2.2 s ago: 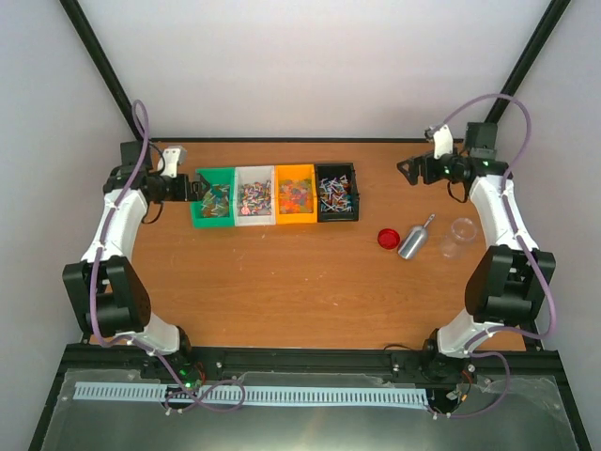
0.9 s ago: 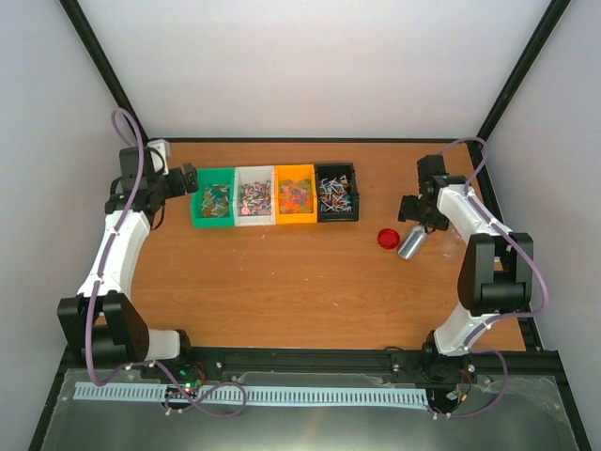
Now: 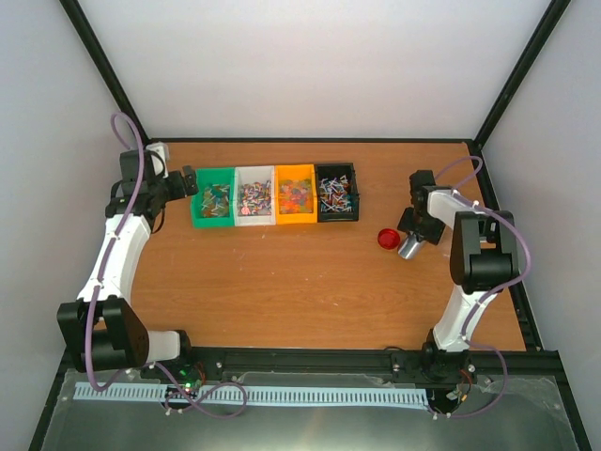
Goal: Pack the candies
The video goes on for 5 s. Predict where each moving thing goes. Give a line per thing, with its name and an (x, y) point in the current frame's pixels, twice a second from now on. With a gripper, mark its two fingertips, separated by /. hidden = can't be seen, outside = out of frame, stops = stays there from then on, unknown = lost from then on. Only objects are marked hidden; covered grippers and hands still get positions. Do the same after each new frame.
metal scoop: (415, 239) (413, 238) (394, 188) (353, 130) (321, 121) (310, 123) (313, 134) (302, 179) (300, 217) (297, 233) (297, 234)
robot's left gripper: (161, 181)/(195, 174) (161, 183)/(195, 175) (196, 178)/(223, 182) (273, 156)/(277, 167) (309, 136)/(308, 143) (314, 134)/(314, 135) (306, 147)/(306, 148) (290, 196)/(290, 197) (282, 239)/(282, 240) (279, 245)/(279, 246) (279, 246)/(279, 247)
robot's right gripper: (408, 231)/(430, 240) (408, 230)/(425, 237) (396, 175)/(412, 185) (345, 115)/(353, 118) (314, 108)/(319, 110) (304, 111)/(308, 113) (323, 117)/(333, 116) (374, 128)/(391, 107) (333, 210)/(337, 189) (314, 235)/(316, 225) (312, 235)/(313, 231)

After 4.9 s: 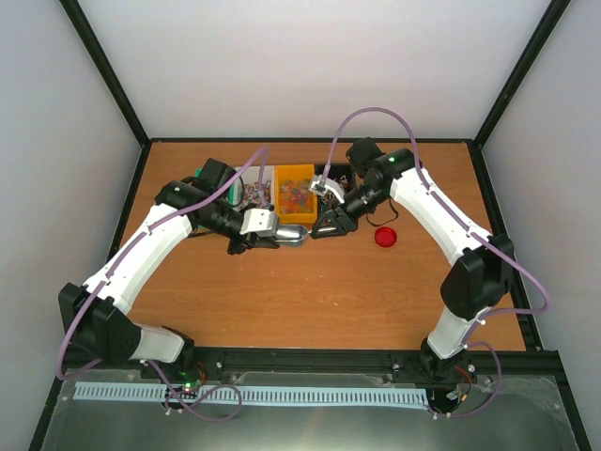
metal scoop: (298, 235) (295, 231) (328, 212) (340, 204) (350, 200) (353, 198) (355, 201) (356, 205) (352, 213) (331, 233) (312, 263)
green candy bin: (213, 198) (213, 198) (213, 198) (213, 198) (214, 202) (217, 213) (220, 220) (221, 221) (229, 236) (251, 269) (273, 284)
white candy bin: (254, 196) (254, 196) (254, 196) (254, 196) (255, 199) (258, 206) (261, 211) (262, 211) (269, 221) (286, 242) (302, 250)
orange candy bin: (296, 195) (296, 195) (296, 195) (296, 195) (297, 196) (299, 200) (302, 202) (303, 202) (307, 206) (318, 216) (328, 219)
black candy bin: (336, 193) (336, 193) (336, 193) (336, 193) (337, 193) (339, 194) (341, 194) (342, 194) (344, 194) (349, 193) (354, 193)
portion of colorful lollipops: hidden hidden (215, 200) (215, 200) (216, 204) (218, 215) (221, 222) (222, 222) (229, 237) (250, 269) (272, 283)
robot's left gripper: (279, 246)/(279, 247) (279, 228)/(276, 251) (245, 152)/(261, 168) (231, 150)/(254, 159) (224, 165)/(246, 172) (226, 178)/(246, 185) (237, 216)/(251, 221) (223, 170)/(243, 179) (225, 200)/(243, 206) (248, 242)/(264, 245) (257, 245)/(273, 247)
robot's right gripper: (312, 236)/(314, 231) (316, 231)/(316, 230) (346, 215)/(347, 214) (360, 210)/(361, 209) (365, 209)/(367, 208) (369, 206)/(371, 206) (370, 209)/(372, 208) (371, 214)/(373, 213) (370, 216)/(372, 215) (349, 234)/(350, 232) (331, 269)/(332, 267)

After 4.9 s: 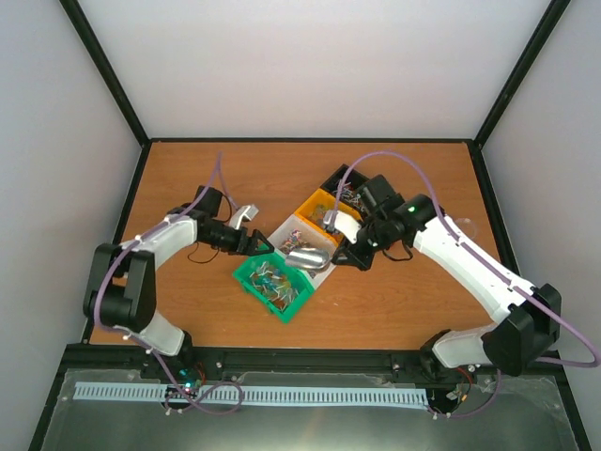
metal scoop: (315, 259) (303, 276) (299, 290) (304, 299) (311, 286) (329, 268) (333, 251) (335, 252) (331, 257) (322, 258) (312, 255)
green candy bin: (273, 284) (273, 284) (273, 284) (273, 284) (278, 282) (299, 266) (304, 261) stops
white candy bin: (302, 250) (302, 250) (302, 250) (302, 250) (307, 247) (324, 227) (323, 222) (322, 222) (322, 222) (325, 222) (330, 227)
orange candy bin: (328, 219) (328, 219) (328, 219) (329, 219) (332, 216) (343, 195) (342, 190) (342, 190) (342, 190) (345, 190) (354, 197)
black candy bin: (354, 193) (354, 193) (354, 193) (355, 192) (357, 189) (360, 169) (359, 164) (359, 163) (359, 163) (361, 165) (373, 172)
portion of colorful lollipops: (272, 283) (272, 283) (272, 283) (272, 283) (277, 282) (298, 264) (304, 260) stops
robot's left gripper: (258, 249)/(274, 250) (250, 230)/(269, 236) (253, 223)/(262, 251) (284, 243)/(279, 266) (293, 247)/(290, 263) (309, 232)/(310, 241) (302, 216)/(309, 233) (276, 228)/(284, 238) (276, 243)/(280, 249) stops
robot's right gripper: (334, 261)/(335, 259) (322, 286)/(322, 284) (321, 290)/(322, 288) (326, 299)/(326, 296) (332, 288)/(333, 285) (346, 272)/(347, 269) (349, 252)/(350, 250) (349, 251)/(350, 249) (346, 257)/(346, 255) (335, 258)/(336, 256) (326, 264)/(327, 262)

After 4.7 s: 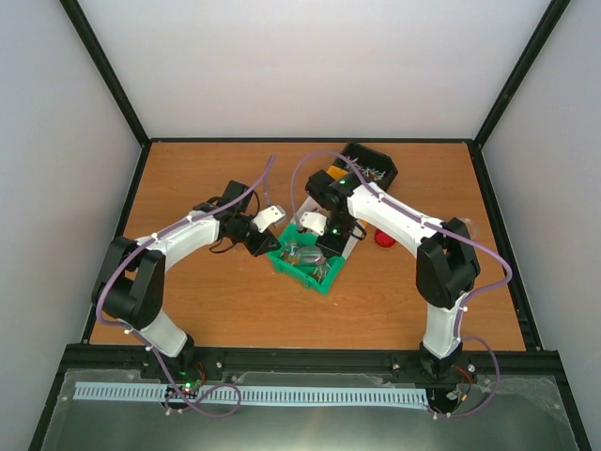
metal scoop: (314, 254) (311, 255) (311, 258) (317, 260) (329, 254) (339, 267) (341, 268) (338, 266) (324, 258) (320, 253) (316, 249)
green candy bin: (306, 261) (306, 264) (307, 267) (309, 269) (312, 267) (315, 268) (320, 268) (321, 267) (316, 261) (308, 254) (304, 249)
white candy bin: (328, 224) (331, 229) (334, 233) (335, 234) (337, 232) (340, 232) (342, 232) (344, 232) (340, 228) (336, 224) (333, 221)
orange candy bin: (349, 193) (356, 200) (360, 205) (361, 206) (363, 204) (364, 203) (366, 203) (366, 202) (365, 200) (362, 196) (361, 194)
black candy bin: (366, 167) (377, 175) (383, 180) (384, 181) (386, 178) (387, 178) (388, 176) (387, 175) stops
portion of colorful lollipops: (302, 257) (301, 259) (302, 261) (307, 263) (313, 262) (314, 267) (318, 268) (319, 266) (311, 259) (305, 252) (301, 247)
robot's left gripper: (278, 244)/(281, 248) (279, 244)/(282, 248) (278, 247)/(281, 250) (278, 249)/(282, 254) (274, 246)/(278, 251) (280, 253)/(282, 257) (284, 256)/(285, 257) (288, 260)/(289, 261) (291, 269)/(292, 270) (292, 273)/(292, 273) (275, 225)/(279, 229)
robot's right gripper: (328, 256)/(328, 254) (326, 263)/(327, 262) (328, 262)/(329, 260) (336, 266)/(336, 264) (352, 262)/(353, 260) (359, 272)/(360, 270) (357, 269)/(358, 267) (354, 265)/(355, 263) (342, 261)/(343, 259) (333, 254)/(334, 252) (335, 259)/(336, 257)

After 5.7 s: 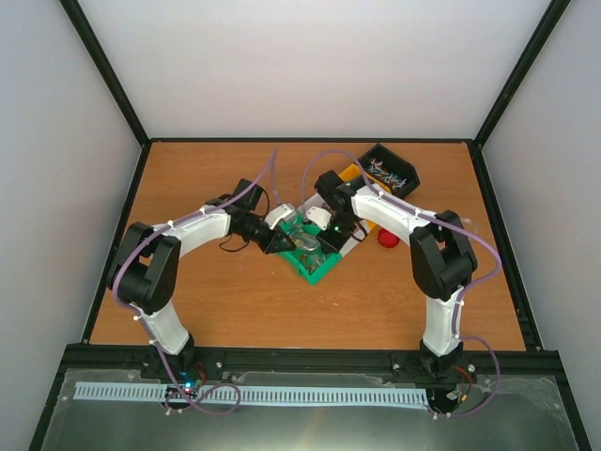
metal scoop: (311, 243) (317, 246) (321, 248) (321, 251) (321, 257) (318, 255) (321, 255) (329, 251) (364, 233) (437, 218) (486, 236)
green candy bin: (307, 249) (309, 249) (314, 252) (320, 257) (320, 260) stops
white candy bin: (334, 221) (336, 221) (341, 223) (347, 227) stops
orange candy bin: (362, 194) (363, 193) (368, 195) (373, 199) stops
black candy bin: (388, 171) (388, 170) (393, 172) (400, 177) (404, 180) (399, 182) stops
portion of colorful lollipops: (303, 246) (305, 246) (308, 246) (310, 249) (309, 252) (309, 250) (315, 252) (325, 248) (360, 231) (434, 217) (483, 236)
robot's left gripper: (295, 248)/(295, 248) (273, 228)/(277, 230) (283, 235)/(285, 236) (288, 241)/(290, 242) (289, 244)/(291, 245) (284, 245)/(286, 246) (282, 245)/(285, 247) (280, 227)/(288, 236) stops
robot's right gripper: (326, 251)/(327, 250) (330, 254)/(331, 252) (342, 254)/(343, 253) (334, 253)/(335, 252) (334, 266)/(335, 264) (335, 264)/(336, 262) (340, 264)/(341, 262) (352, 256)/(353, 254) (378, 244)/(379, 242) (456, 236)/(458, 234) (506, 259)/(508, 257)

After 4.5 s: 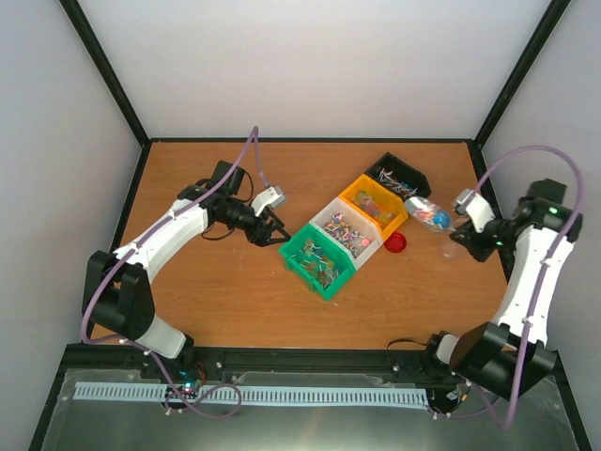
metal scoop: (434, 217) (485, 235) (500, 244) (497, 240) (496, 240) (496, 241) (494, 237) (494, 236) (494, 236) (496, 234) (496, 229)
portion of colorful lollipops: (431, 216) (482, 235) (497, 242) (494, 238) (492, 239) (492, 239) (489, 236) (482, 232) (469, 237) (453, 250) (453, 250)
robot's right gripper: (452, 236)/(454, 234) (504, 257)/(506, 256) (518, 264)/(520, 263) (512, 257)/(515, 256) (512, 257)/(514, 256) (513, 256)/(515, 255) (512, 251)/(514, 250) (513, 249)/(515, 247) (513, 247)/(515, 246) (514, 246)/(516, 245) (517, 241)/(519, 240)

